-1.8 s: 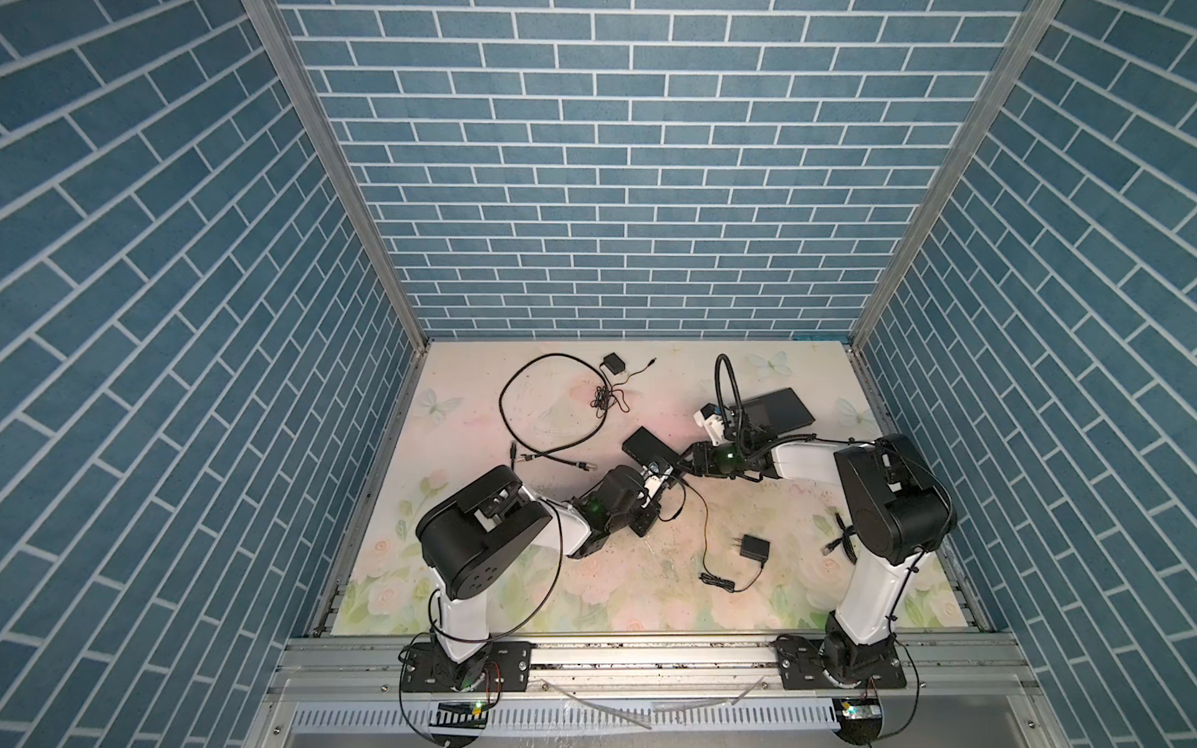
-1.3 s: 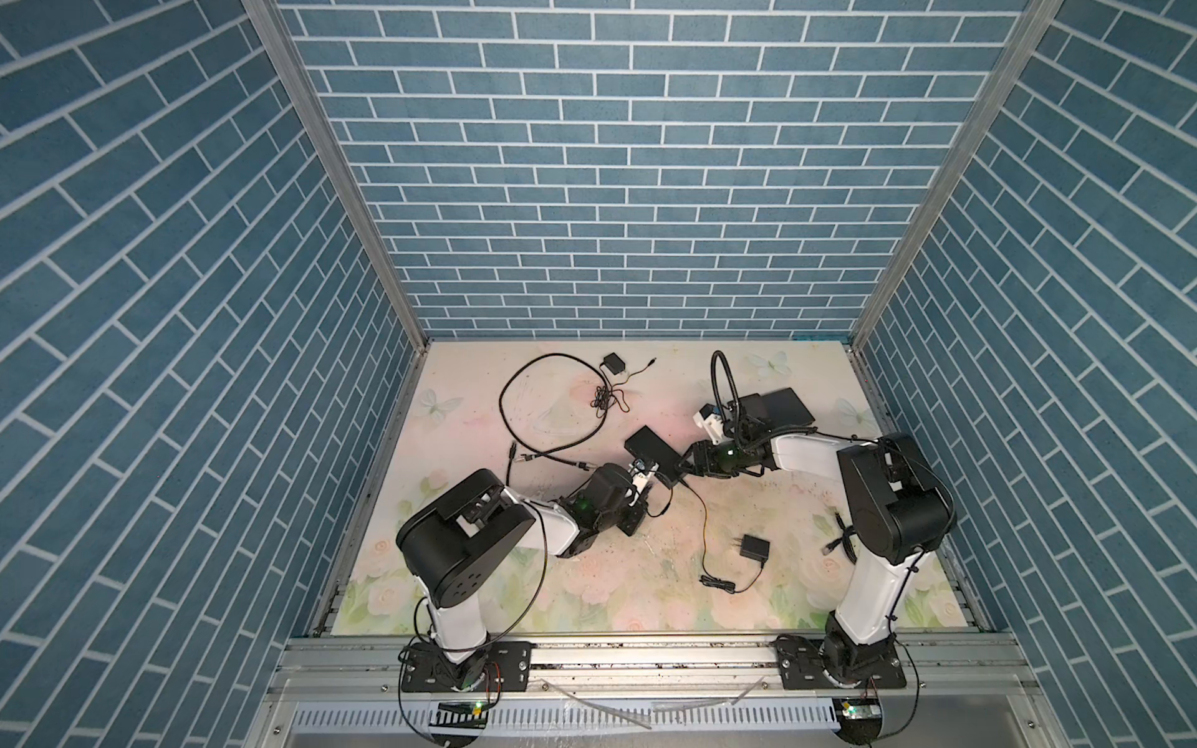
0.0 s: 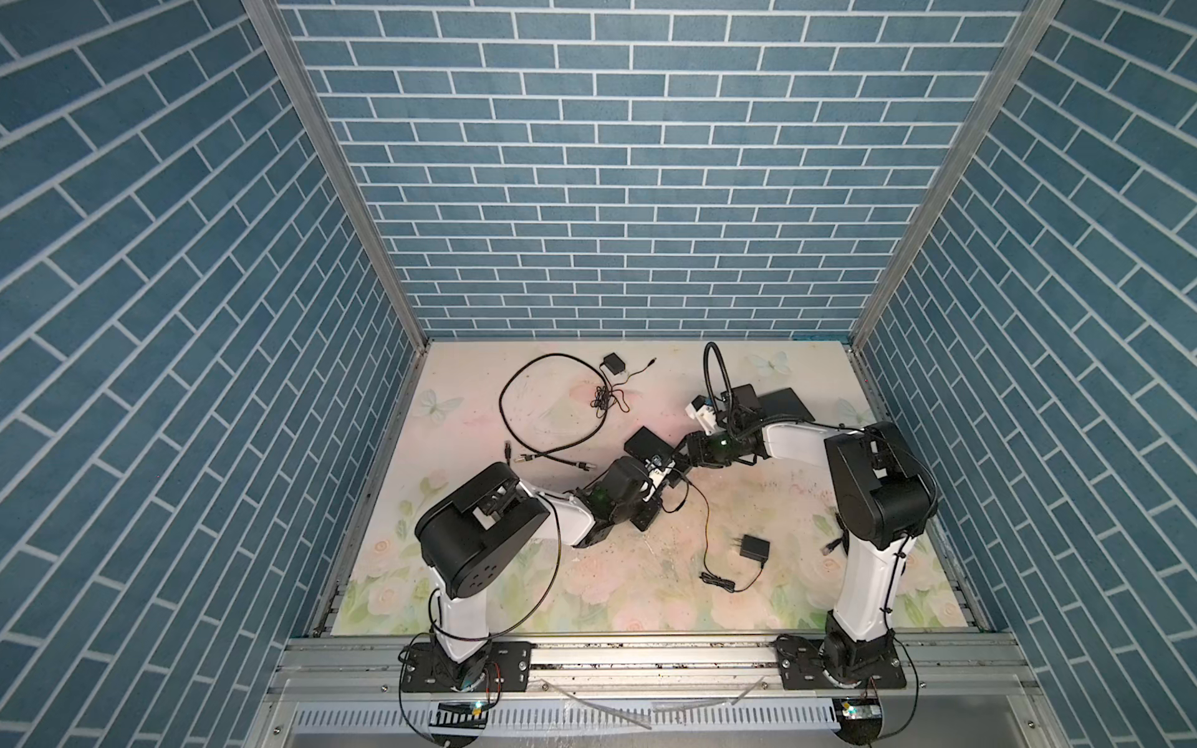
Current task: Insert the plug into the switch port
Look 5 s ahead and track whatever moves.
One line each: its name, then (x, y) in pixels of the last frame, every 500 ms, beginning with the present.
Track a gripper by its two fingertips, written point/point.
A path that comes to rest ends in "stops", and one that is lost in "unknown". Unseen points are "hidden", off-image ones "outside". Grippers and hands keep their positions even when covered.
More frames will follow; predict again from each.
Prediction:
small black network switch: (656, 454) (656, 453) (657, 453) (659, 456) (660, 458) (673, 471) (675, 473) (671, 471) (675, 475) stops
robot's left gripper: (655, 492)/(658, 495) (654, 488)/(657, 491) (655, 490)/(658, 492) (657, 491)/(660, 494) (658, 494)/(661, 497) (666, 511)/(669, 515) (670, 512)/(672, 515) (670, 509)/(673, 512) (659, 502)/(672, 517) (608, 439)/(629, 454) (558, 425)/(567, 442)
robot's right gripper: (669, 459)/(683, 460) (670, 460)/(683, 461) (672, 466)/(684, 467) (672, 470)/(682, 469) (673, 474)/(686, 473) (683, 487)/(699, 488) (687, 493)/(700, 494) (686, 487)/(698, 488) (695, 495)/(714, 497) (701, 482)/(721, 485) (701, 481)/(721, 482)

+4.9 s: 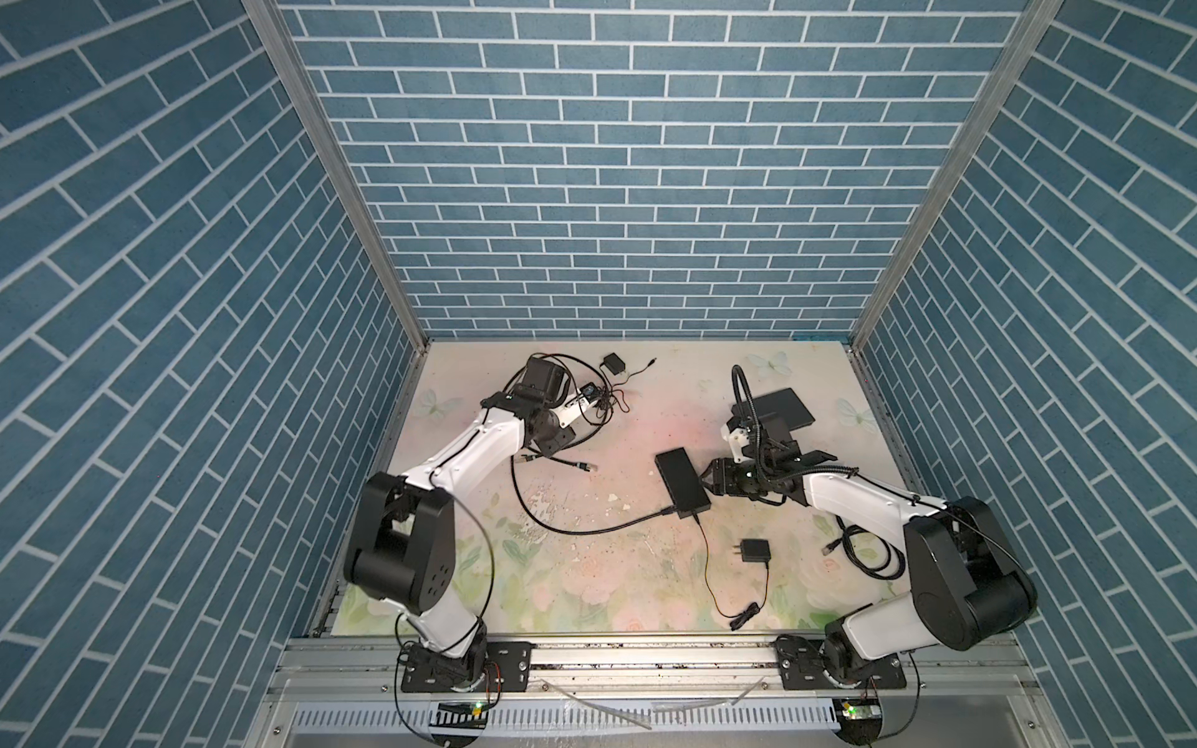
looped black ethernet cable: (554, 410) (553, 411) (549, 412) (533, 416) (515, 424) (499, 451) (500, 469) (519, 470) (528, 470) stops
robot's left gripper: (554, 422)/(565, 439) (572, 454)/(576, 470) (571, 464)/(572, 465) (563, 407)/(564, 408) (530, 359)/(532, 360) (551, 425)/(552, 427) (597, 471)/(598, 472) (611, 475)/(612, 476) (618, 483)/(619, 484) stops
robot's right gripper: (701, 480)/(721, 482) (698, 481)/(719, 482) (697, 479)/(717, 481) (697, 478)/(717, 479) (696, 477)/(716, 478) (691, 476)/(710, 477) (654, 460)/(665, 457) (632, 456)/(642, 457) (626, 462)/(633, 462) (626, 457)/(627, 457) (641, 450)/(642, 451)

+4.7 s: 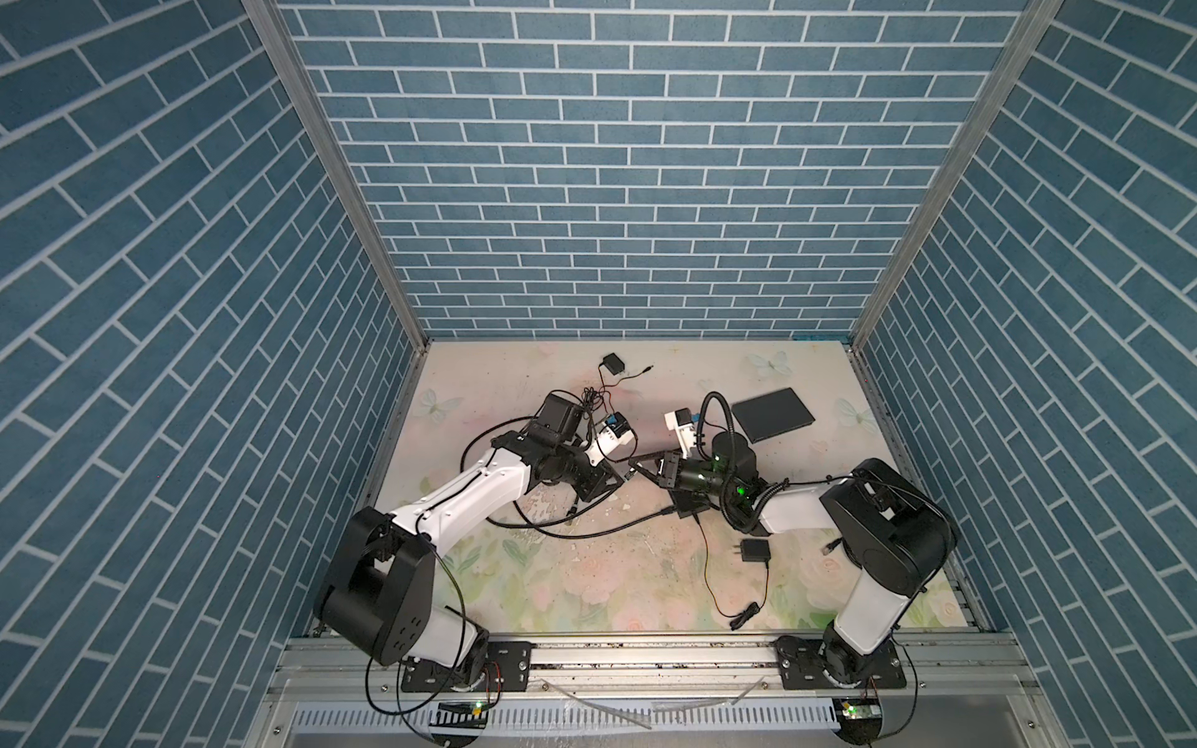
robot's left gripper: (614, 475)/(621, 483) (621, 473)/(631, 488) (623, 476)/(630, 487) (629, 468)/(634, 475) (633, 472)/(634, 474) (629, 484)/(630, 485) (639, 497)/(640, 498) stops
robot's right gripper: (631, 460)/(632, 460) (644, 453)/(646, 454) (645, 453)/(646, 455) (644, 453)/(645, 455) (644, 453)/(645, 455) (659, 463)/(667, 468) (698, 475)/(715, 480) (685, 476)/(702, 478) (684, 476)/(699, 478) (682, 478)/(695, 480) (682, 490)/(696, 491)

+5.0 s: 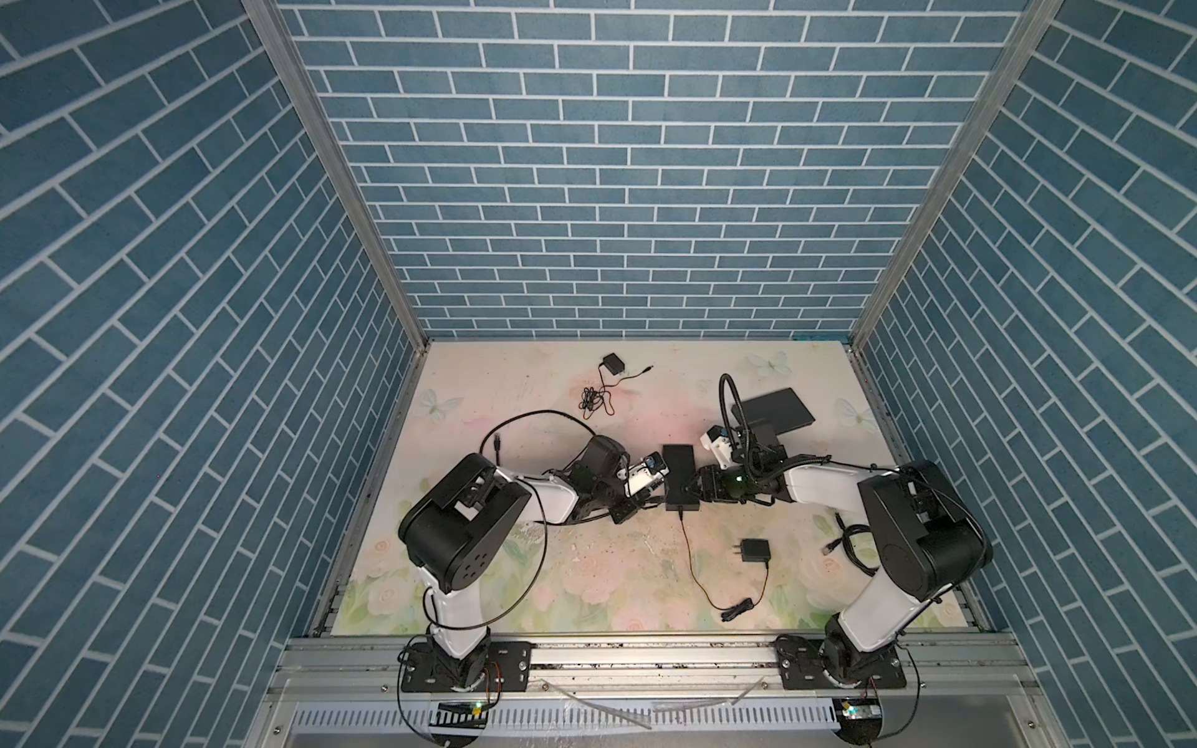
robot's left gripper: (647, 495)/(648, 496) (633, 485)/(634, 487) (643, 476)/(643, 478) (640, 476)/(641, 478) (634, 470)/(638, 478) (639, 471)/(646, 486) (640, 466)/(647, 479) (643, 473)/(645, 477) (640, 473)/(642, 477) (644, 488)/(646, 492) (651, 486)/(653, 491)
robot's right gripper: (682, 490)/(696, 491) (677, 461)/(689, 462) (660, 446)/(667, 450) (649, 459)/(654, 462) (651, 459)/(652, 460) (652, 459)/(653, 460) (650, 460)/(651, 461) (650, 462)/(650, 463) (680, 459)/(692, 466) (683, 474)/(699, 478) (679, 472)/(693, 475)

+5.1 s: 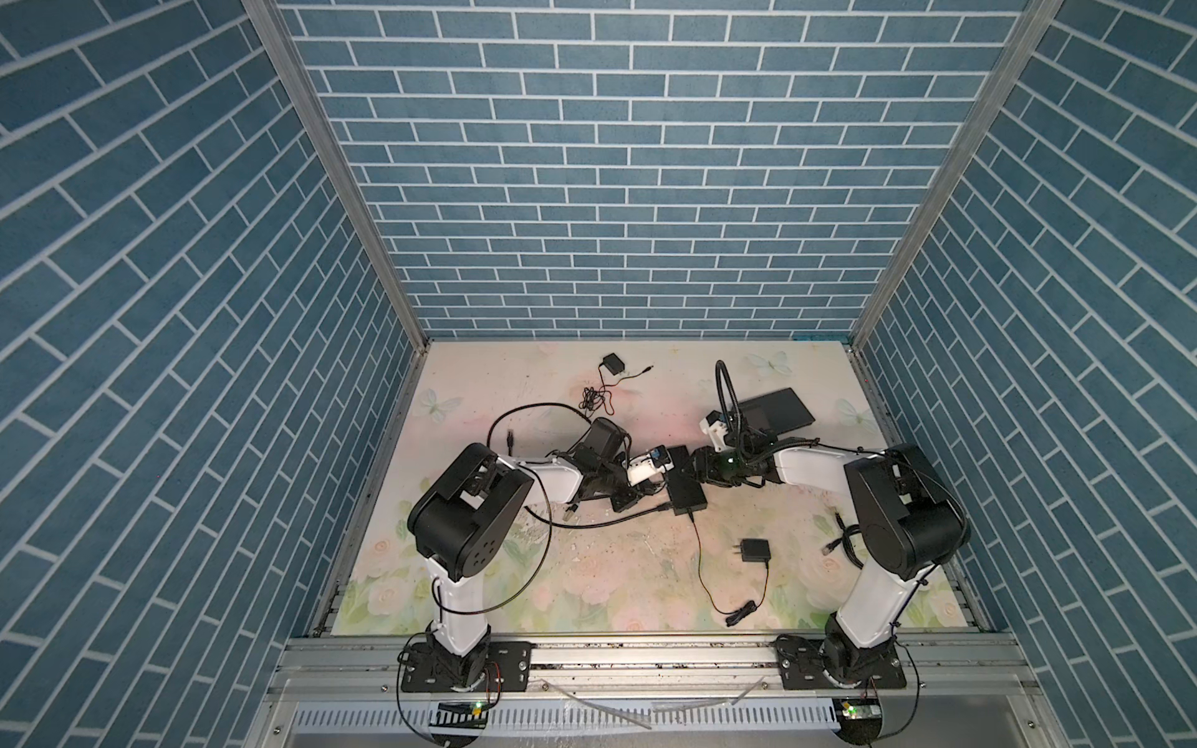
robot's left gripper: (652, 487)/(653, 491) (654, 492)/(655, 496) (654, 492)/(656, 496) (653, 487)/(655, 491) (653, 494)/(655, 498) (651, 492)/(654, 496) (649, 488)/(651, 491) (649, 485)/(652, 488) (650, 482)/(652, 486) (653, 479)/(660, 492) (627, 421)/(643, 433)

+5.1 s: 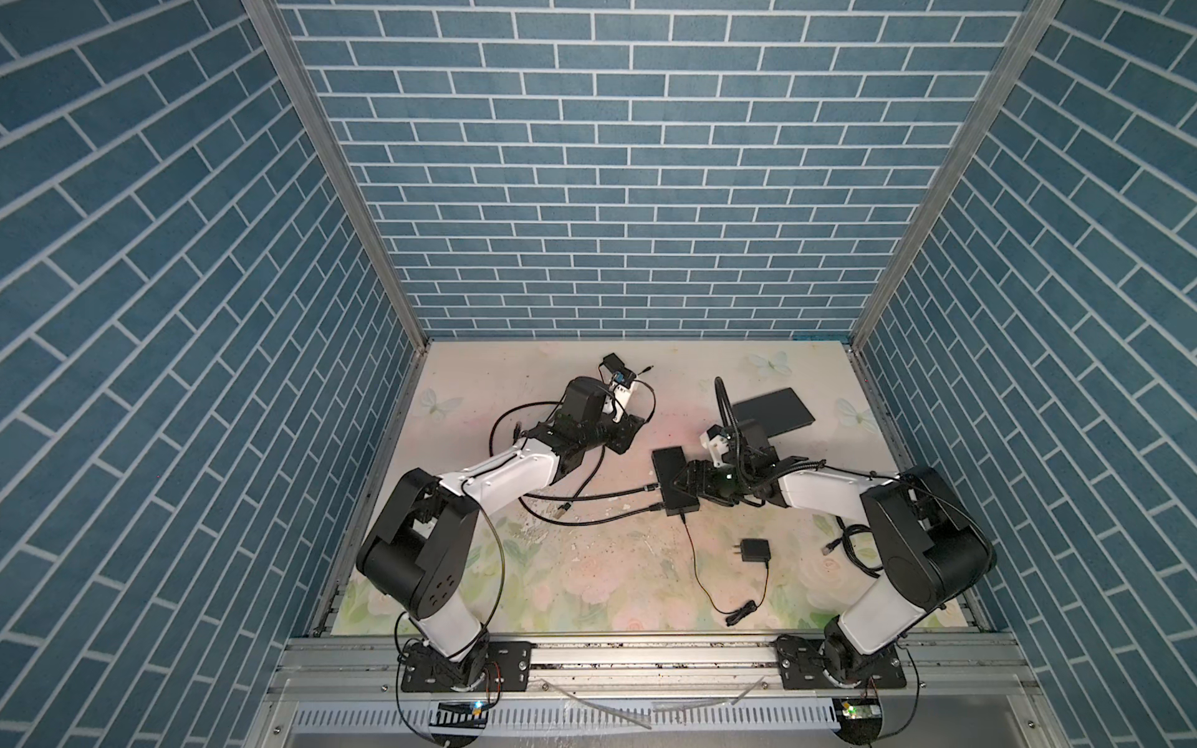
small black network switch: (675, 481) (636, 487) (602, 488) stops
wide dark gray network switch: (772, 413) (772, 413) (772, 413) (772, 413) (772, 413) (767, 414) (747, 417) (728, 421) (732, 422) stops
black ethernet cable: (569, 497) (547, 503) (526, 503) (522, 502) stops
looped black ethernet cable: (556, 456) (539, 458) (520, 456) (517, 456) stops
robot's left gripper: (624, 412)/(642, 422) (586, 404)/(608, 406) (585, 394)/(606, 395) (598, 408)/(620, 412) (640, 430)/(662, 436) (668, 444)/(689, 451) (652, 436)/(673, 442) (663, 418)/(684, 419) (693, 431)/(712, 430) (737, 480)/(757, 484) (694, 402)/(720, 408)
robot's right gripper: (672, 485)/(695, 492) (624, 490)/(644, 492) (623, 462)/(643, 468) (754, 422)/(782, 439) (803, 409)/(830, 431) (796, 399)/(821, 415) (749, 417)/(770, 427) (754, 404)/(776, 416) (734, 404)/(754, 418) (714, 401)/(732, 413) (749, 405)/(775, 427)

